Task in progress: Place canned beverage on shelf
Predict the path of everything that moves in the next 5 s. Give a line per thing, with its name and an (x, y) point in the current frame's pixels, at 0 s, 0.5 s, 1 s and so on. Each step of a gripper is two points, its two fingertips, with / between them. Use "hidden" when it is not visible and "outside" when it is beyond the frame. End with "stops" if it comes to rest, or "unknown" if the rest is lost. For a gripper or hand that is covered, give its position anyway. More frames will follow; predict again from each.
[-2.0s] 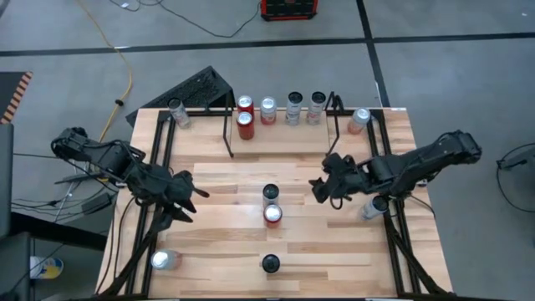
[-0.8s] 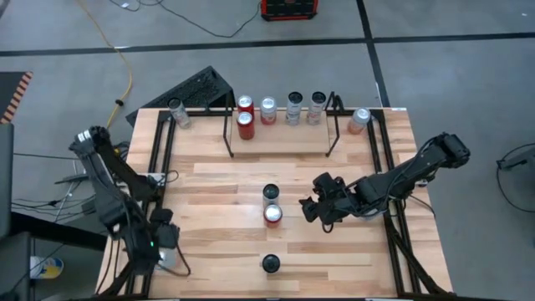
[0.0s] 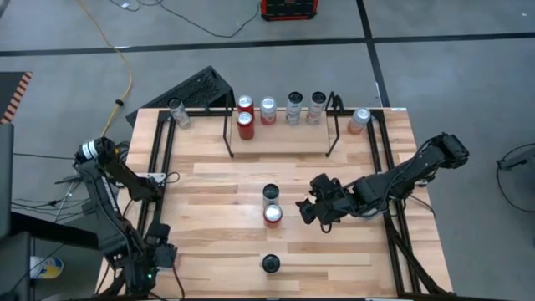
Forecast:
silver and pink can: (166, 260) (166, 260) (166, 260) (166, 260) (166, 260) (166, 260) (166, 260) (169, 254) (191, 224) (213, 193) (222, 189)
robot's left gripper: (165, 254)/(160, 271) (167, 254)/(160, 271) (182, 235)/(177, 252) (188, 222)/(185, 241) (178, 235)/(172, 258) (169, 247)/(164, 270) (167, 255)/(159, 277) (167, 253)/(159, 273) (185, 230)/(180, 247) (208, 193)/(216, 206) (219, 187)/(229, 200)
robot's right gripper: (297, 202)/(308, 192) (297, 203)/(308, 194) (297, 204)/(307, 194) (297, 205)/(308, 195) (297, 205)/(307, 195) (297, 205)/(307, 194) (297, 205)/(307, 195) (297, 206)/(307, 195) (298, 206)/(307, 194) (303, 197)/(312, 183) (311, 189)/(320, 176)

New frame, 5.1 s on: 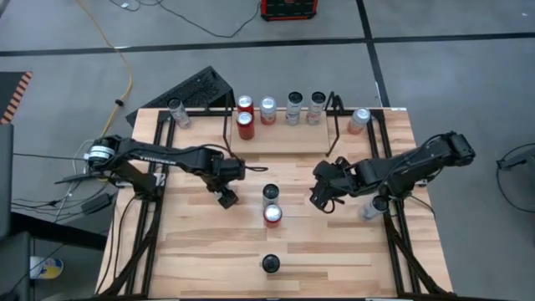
silver and pink can: (222, 189) (221, 182) (221, 183) (221, 187) (222, 191) (225, 191) (233, 194) (236, 191) (229, 188) (230, 187) (232, 183)
robot's left gripper: (219, 186)/(229, 199) (220, 180)/(229, 194) (229, 162)/(227, 183) (227, 180)/(211, 195) (228, 184)/(211, 196) (231, 183)/(215, 195) (232, 186)/(215, 196) (228, 184)/(219, 197) (230, 187)/(231, 202) (232, 189)/(232, 206) (232, 186)/(234, 202)

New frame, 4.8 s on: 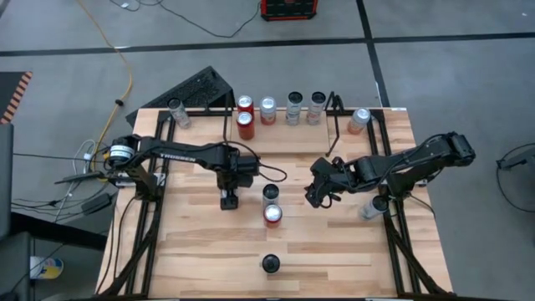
silver and pink can: (231, 186) (235, 179) (240, 175) (242, 172) (243, 171) (245, 169) stops
robot's left gripper: (232, 188)/(233, 204) (234, 179)/(237, 195) (242, 170)/(244, 186) (245, 169)/(249, 184) (244, 169)/(248, 183) (247, 164)/(251, 179) (248, 162)/(254, 177) (248, 161)/(253, 179) (252, 157)/(253, 176) (249, 163)/(247, 182) (250, 162)/(251, 182)

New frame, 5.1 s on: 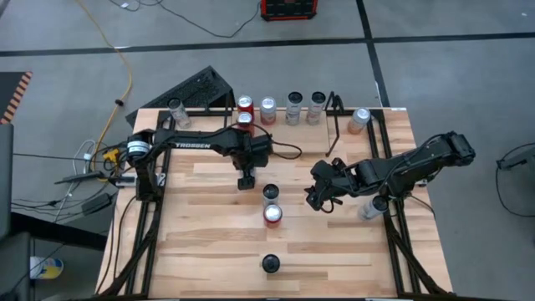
silver and pink can: (248, 171) (252, 164) (270, 136) (274, 124) (271, 127) stops
robot's left gripper: (250, 163)/(251, 181) (254, 158)/(255, 172) (268, 125)/(271, 139) (272, 119)/(275, 133) (270, 119)/(272, 136) (269, 114)/(272, 132) (244, 102)/(250, 123) (200, 130)/(209, 149) (211, 170)/(212, 174) (213, 185)/(213, 186) (216, 184)/(216, 184)
robot's right gripper: (305, 189)/(315, 176) (305, 189)/(315, 176) (305, 188)/(315, 175) (307, 188)/(316, 175) (307, 188)/(316, 175) (306, 188)/(316, 175) (297, 178)/(305, 165) (283, 153)/(290, 144) (281, 134)/(282, 134) (273, 133)/(273, 133) (270, 131)/(270, 131)

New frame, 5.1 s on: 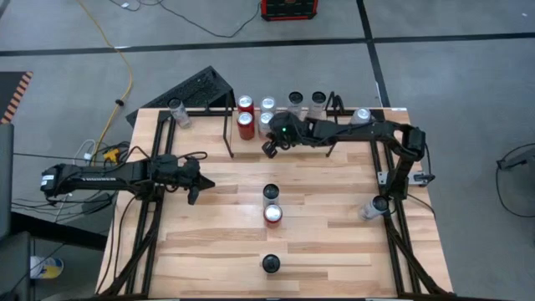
robot's left gripper: (216, 184)/(216, 184) (216, 184)/(216, 184) (216, 184)/(216, 184) (216, 184)/(216, 184) (215, 184)/(215, 185) (215, 178)/(216, 178) (215, 169)/(215, 169) (211, 164)/(211, 165) (203, 164)/(203, 164) (204, 161)/(204, 162) (203, 170)/(203, 171)
robot's right gripper: (268, 133)/(268, 133) (265, 126)/(265, 126) (265, 122)/(265, 122) (268, 121)/(268, 121) (275, 133)/(275, 133) (328, 165)/(328, 165) (331, 206)/(331, 206) (345, 217)/(345, 217) (354, 207)/(354, 206) (362, 200)/(373, 192) (361, 206)/(378, 197)

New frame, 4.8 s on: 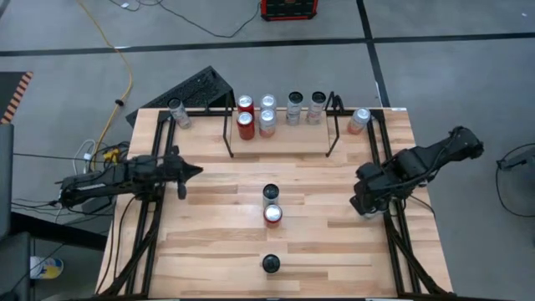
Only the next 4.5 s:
robot's right gripper: (362, 206)/(377, 197) (353, 203)/(364, 189) (369, 214)/(362, 196) (365, 222)/(357, 204) (373, 216)/(377, 198) (381, 219)/(400, 213) (380, 206)/(397, 203) (376, 204)/(392, 201) (373, 210)/(390, 205) (372, 213)/(389, 207)

